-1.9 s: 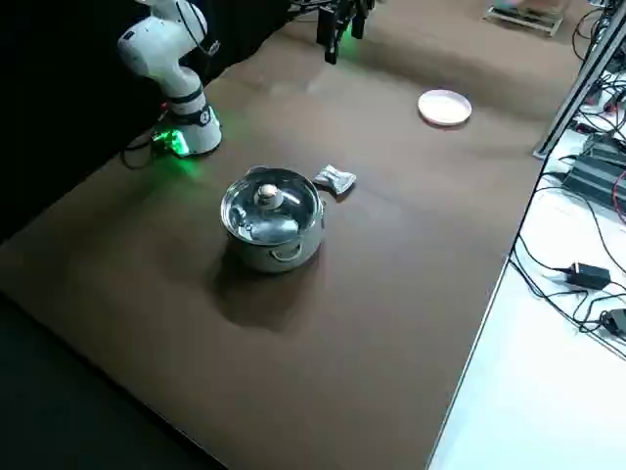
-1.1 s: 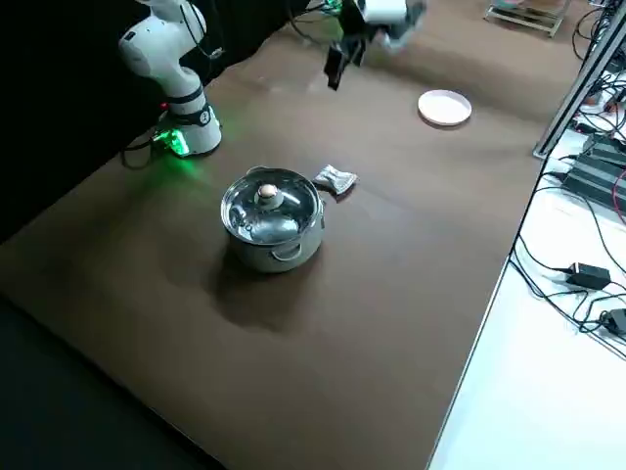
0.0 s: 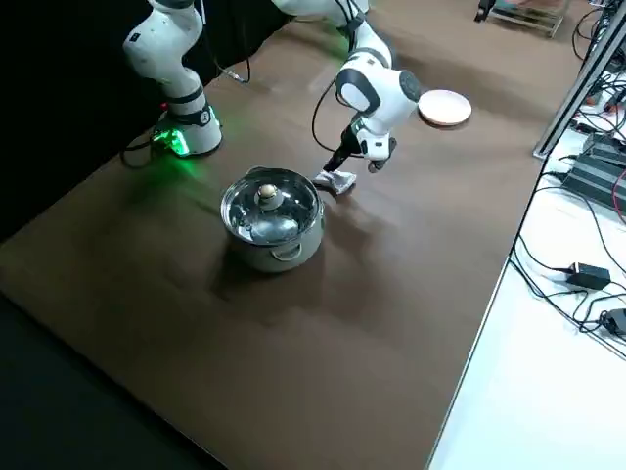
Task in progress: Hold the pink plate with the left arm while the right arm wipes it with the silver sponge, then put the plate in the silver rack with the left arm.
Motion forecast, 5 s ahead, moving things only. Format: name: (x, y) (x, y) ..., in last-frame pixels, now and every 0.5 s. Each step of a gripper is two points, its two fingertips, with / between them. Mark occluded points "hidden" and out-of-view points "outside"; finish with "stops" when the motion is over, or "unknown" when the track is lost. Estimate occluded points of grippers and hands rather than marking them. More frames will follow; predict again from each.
silver sponge: (335, 180) (340, 172) (345, 164) (353, 154) (388, 117) (411, 109) (429, 110) (446, 112) stops
robot's left gripper: (473, 19)/(477, 17) (462, 62)/(466, 61) (457, 81)/(461, 79) (454, 95)/(456, 94) (456, 98)/(457, 97) stops
robot's right gripper: (323, 175)/(332, 162) (326, 185)/(333, 174) (327, 182)/(328, 180) (344, 161)/(344, 161) (385, 116)/(386, 116) (414, 99)/(414, 99) (426, 110)/(426, 110) (441, 116)/(442, 116) (433, 105)/(433, 105) (437, 109)/(437, 109) (445, 120)/(445, 120)

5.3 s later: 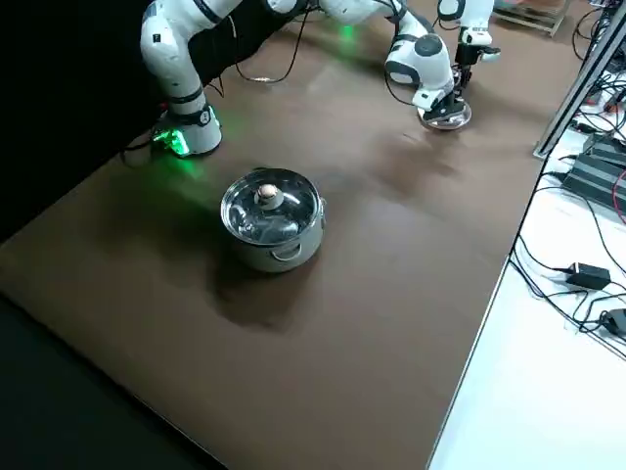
pink plate: (444, 113) (444, 113) (444, 113) (444, 113) (444, 113) (445, 113) (445, 113) (445, 113) (446, 113) (455, 107) (473, 74)
silver sponge: (446, 115) (442, 110) (441, 110) (440, 112) (439, 113) (438, 113) (437, 113) (433, 110) (427, 106) (384, 120) (365, 141)
robot's left gripper: (454, 100)/(455, 100) (454, 100)/(455, 100) (454, 100)/(455, 100) (454, 100)/(455, 100) (454, 100)/(455, 100) (454, 100)/(455, 100) (454, 100)/(455, 100) (454, 100)/(455, 100) (455, 100)/(455, 100) (460, 97)/(460, 96) (485, 62)/(486, 62)
robot's right gripper: (442, 123)/(443, 123) (435, 111)/(435, 111) (443, 115)/(444, 115) (438, 120)/(439, 119) (430, 110)/(431, 109) (434, 112)/(435, 112) (433, 119)/(433, 119) (427, 115)/(428, 115) (425, 109)/(425, 109) (380, 118)/(380, 118) (344, 156)/(344, 155)

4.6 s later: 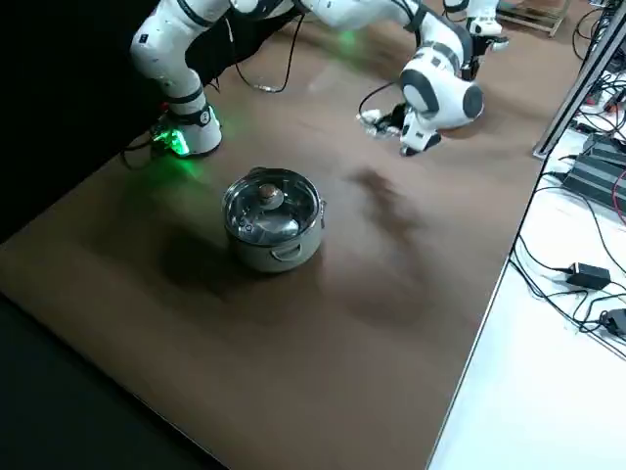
pink plate: (457, 106) (477, 66) (497, 27) (511, 1) hidden hidden hidden hidden hidden hidden hidden
silver sponge: (375, 123) (363, 146) (350, 168) (343, 183) stops
robot's left gripper: (463, 94)/(463, 94) (489, 51)/(489, 51) (494, 11)/(494, 11) outside outside outside outside outside outside stops
robot's right gripper: (372, 126)/(373, 126) (342, 160)/(342, 160) (342, 179)/(342, 179) (339, 188)/(350, 173) (353, 151)/(367, 128) (368, 102)/(383, 77) (362, 66)/(378, 41) (359, 93)/(378, 66) (347, 79)/(367, 53) (335, 80)/(358, 54) (337, 78)/(359, 53)

